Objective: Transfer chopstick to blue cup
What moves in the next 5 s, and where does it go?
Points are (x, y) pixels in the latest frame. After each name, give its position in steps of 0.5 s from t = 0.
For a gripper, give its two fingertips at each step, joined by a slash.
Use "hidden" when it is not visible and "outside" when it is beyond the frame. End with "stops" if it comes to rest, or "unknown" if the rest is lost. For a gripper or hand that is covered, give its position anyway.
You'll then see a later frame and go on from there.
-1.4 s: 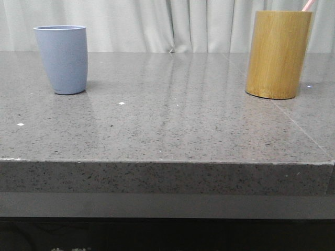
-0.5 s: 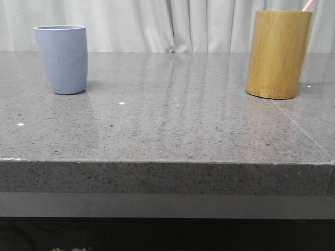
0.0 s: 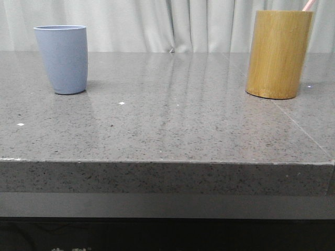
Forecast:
blue cup: (63, 59) (63, 59) (63, 59) (63, 59) (63, 59) (63, 59) (64, 59) (87, 45) (140, 37) (179, 41) (181, 52)
left gripper: outside outside outside outside outside (19, 17)/(54, 20) (37, 39)/(54, 40) (65, 28)/(72, 28) (118, 19)/(126, 18) (158, 24)/(166, 23) (161, 34)/(172, 33)

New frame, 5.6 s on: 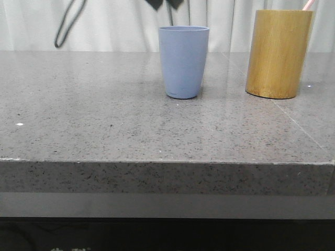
pink chopstick: (292, 32) (292, 32) (292, 32) (292, 32) (292, 32) (294, 24) (298, 12) hidden (189, 20) (197, 28) (201, 32)

